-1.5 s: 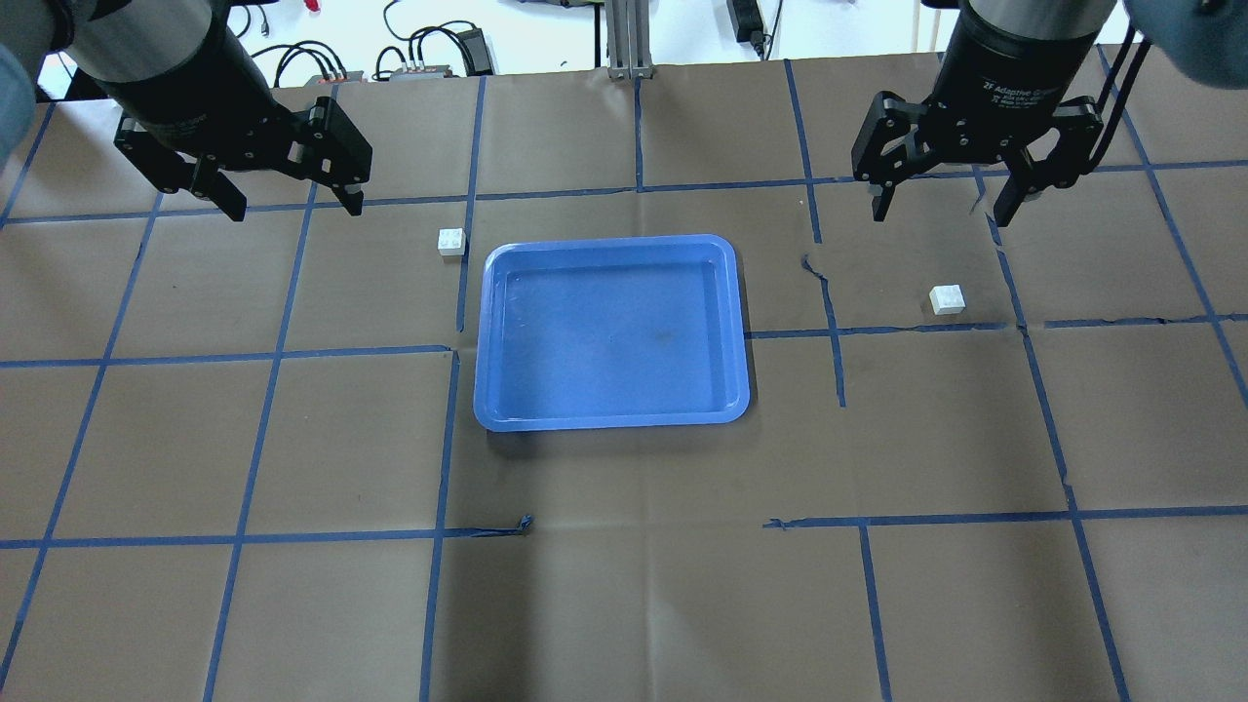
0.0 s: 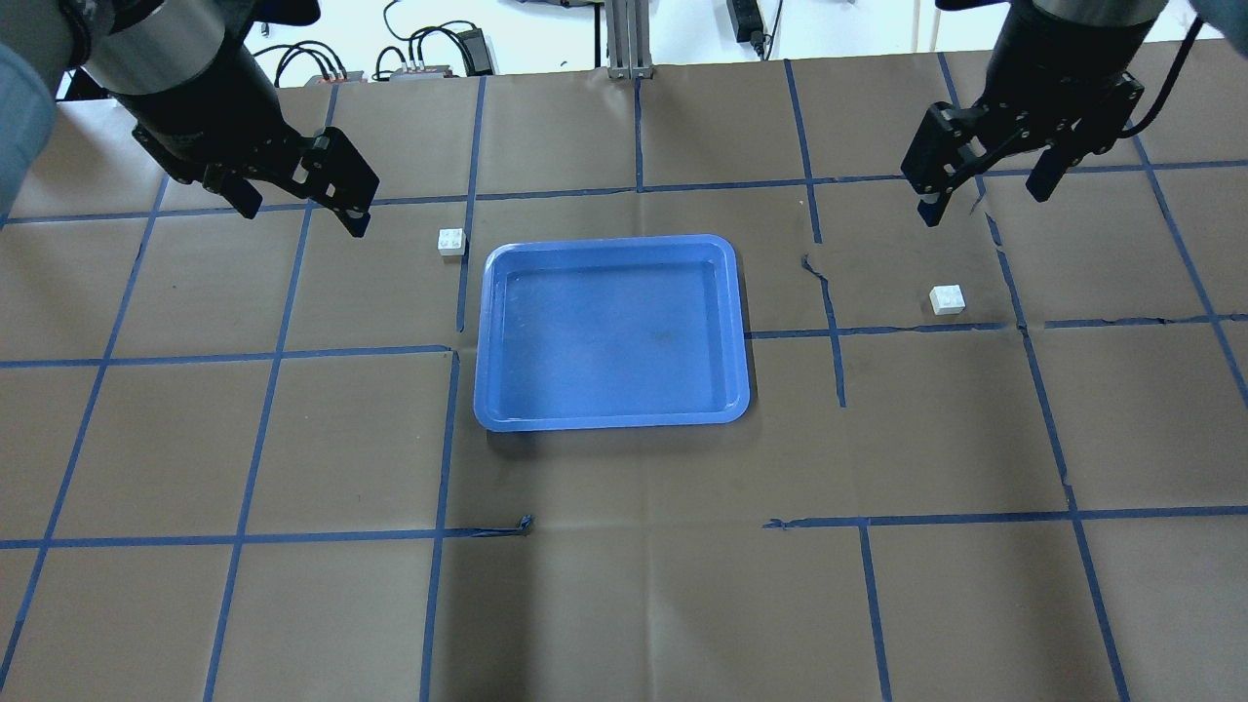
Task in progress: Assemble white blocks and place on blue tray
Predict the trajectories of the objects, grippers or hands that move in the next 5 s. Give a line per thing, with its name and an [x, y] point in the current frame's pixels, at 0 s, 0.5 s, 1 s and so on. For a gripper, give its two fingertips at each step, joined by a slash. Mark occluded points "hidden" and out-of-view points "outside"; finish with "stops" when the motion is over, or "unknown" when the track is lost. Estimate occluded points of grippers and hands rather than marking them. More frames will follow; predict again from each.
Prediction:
robot's left gripper: [262, 211]/[360, 226] [290, 199]/[352, 255] [328, 193]/[358, 267] [366, 215]/[362, 289] [411, 213]/[409, 275] [415, 195]/[414, 252] [418, 187]/[412, 240] [431, 202]/[424, 252] [443, 214]/[436, 262] [447, 230]/[443, 258] [439, 219]/[436, 239]
robot's right gripper: [931, 218]/[1031, 196] [1036, 221]/[1100, 169] [1126, 199]/[1140, 127] [1124, 204]/[1104, 133] [1078, 234]/[1048, 172] [1032, 273]/[1006, 212] [995, 295]/[975, 234] [976, 312]/[957, 253] [967, 331]/[948, 274] [965, 331]/[948, 278] [963, 322]/[952, 286]

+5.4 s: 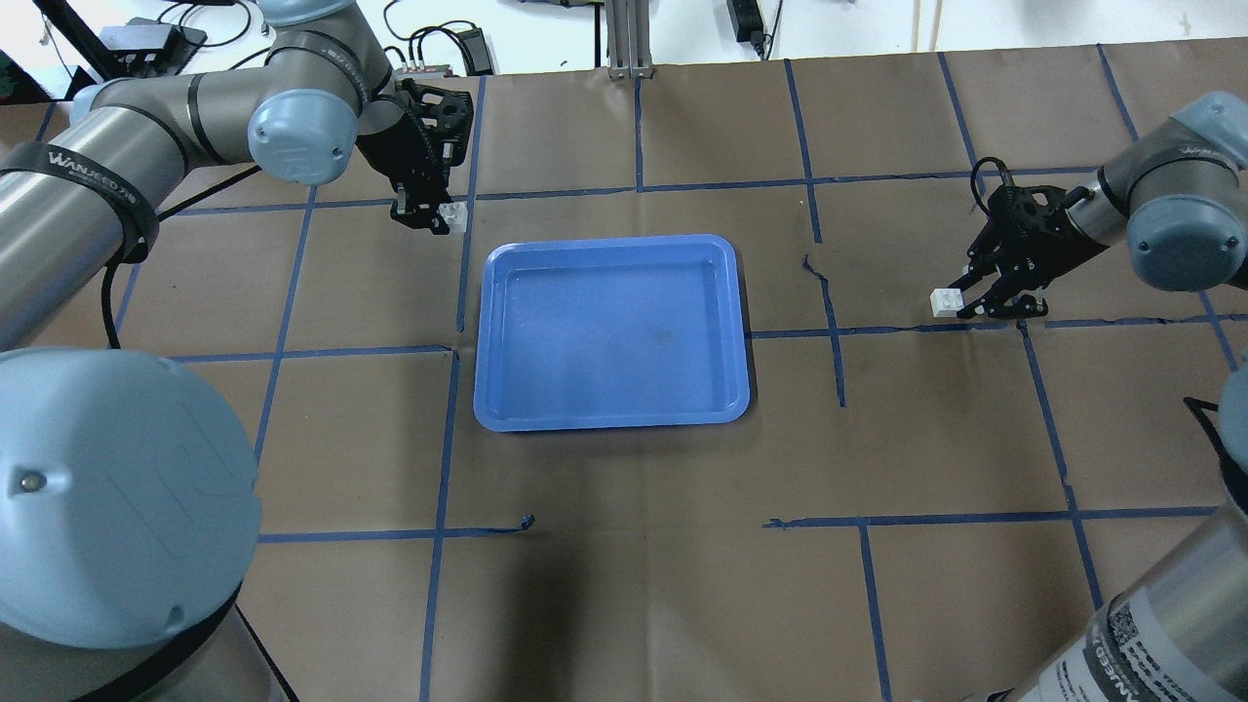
small white block: [452, 216] [536, 251] [570, 296] [593, 331] stops
small white block: [946, 302] [948, 300] [957, 269] [954, 243] [917, 238] [863, 252] [808, 266] [734, 282] [684, 301] [650, 319] [638, 327]
robot's left gripper: [448, 210]/[444, 231] [525, 241]/[521, 263] [566, 304]/[563, 326] [588, 319]/[585, 341] [588, 303]/[583, 353] [549, 258]/[546, 320] [469, 207]/[472, 278] [412, 195]/[436, 272] [343, 170]/[413, 225] [295, 174]/[399, 185] [288, 184]/[396, 172]
robot's right gripper: [962, 317]/[953, 290] [962, 311]/[956, 289] [977, 280]/[970, 258] [971, 254]/[963, 230] [943, 251]/[934, 226] [902, 263]/[894, 239] [826, 281]/[819, 257] [744, 295]/[741, 271] [675, 317]/[674, 292] [658, 331]/[658, 307] [647, 342]/[647, 318]

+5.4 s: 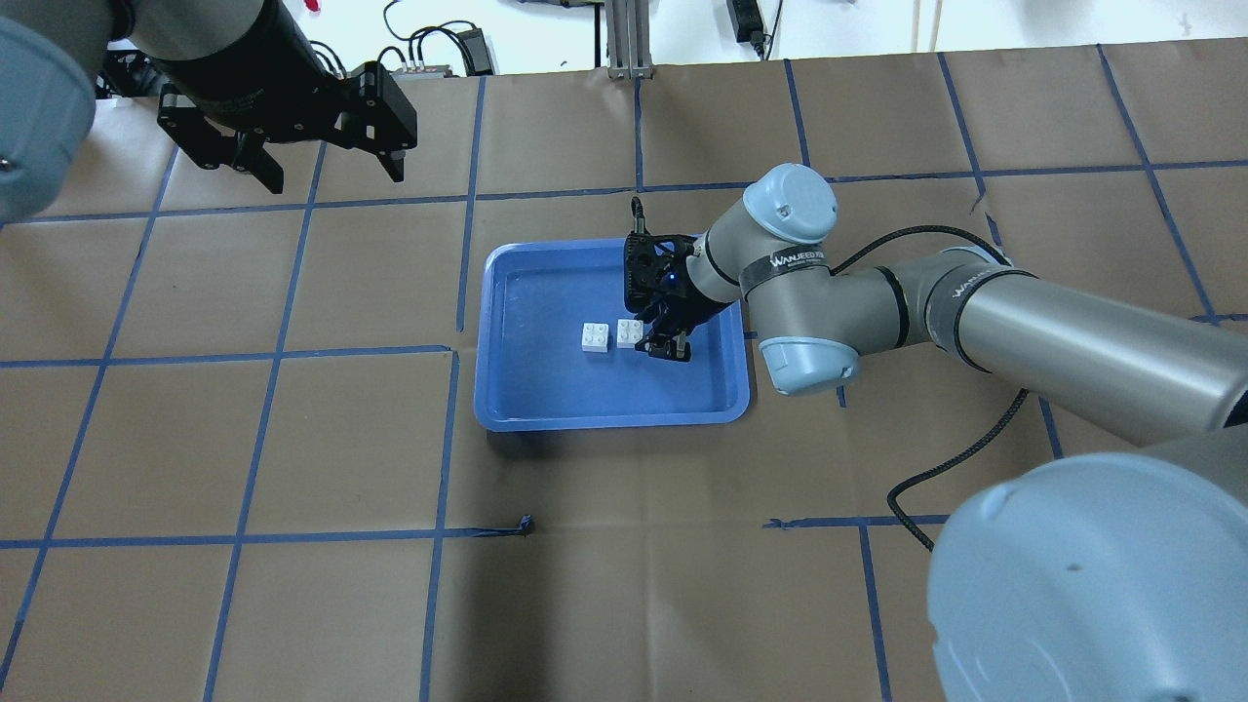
robot's right gripper: [641, 347]/[641, 323] [636, 349]/[636, 326] [635, 349]/[636, 326] [634, 349]/[634, 326] [633, 349]/[633, 326] [629, 352]/[629, 328] [627, 352]/[628, 328] [628, 364]/[629, 312] [629, 366]/[630, 305] [632, 359]/[634, 298] [655, 349]/[657, 287]

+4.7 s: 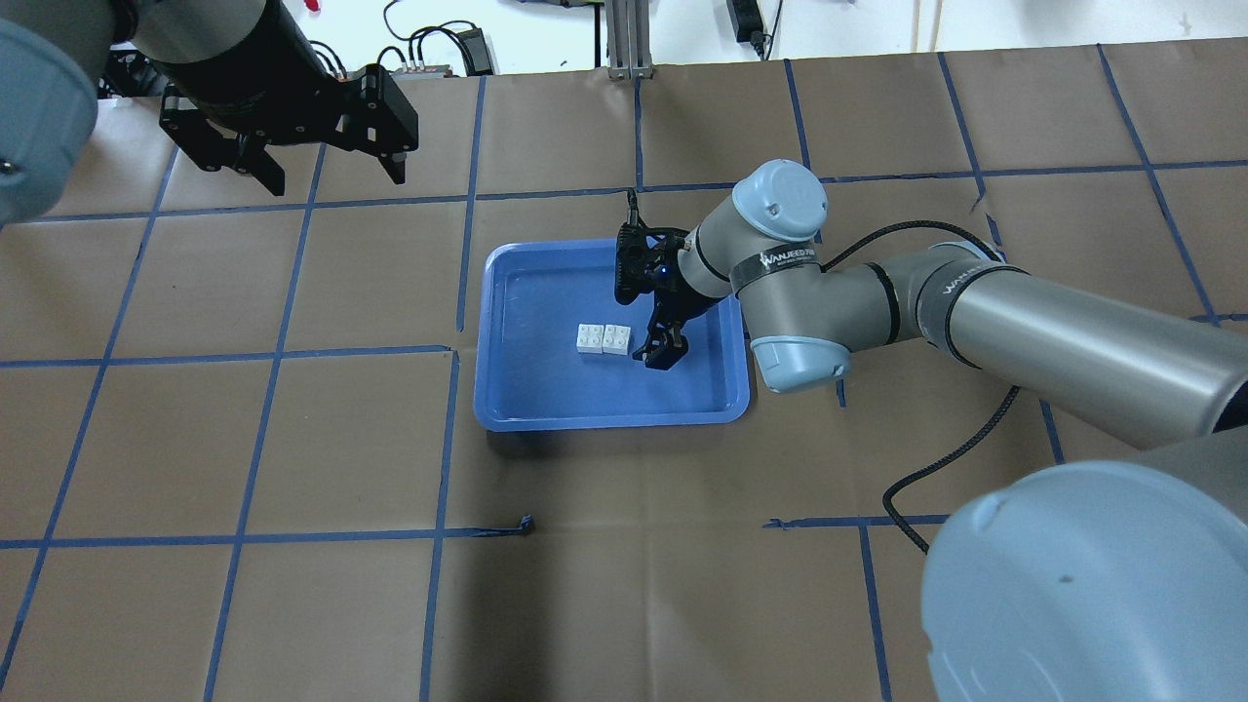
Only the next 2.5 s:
robot's right gripper: [638, 355]/[641, 294] [680, 339]/[685, 277] [778, 320]/[795, 259] [855, 287]/[907, 237] [883, 248]/[969, 222] [890, 198]/[994, 196]

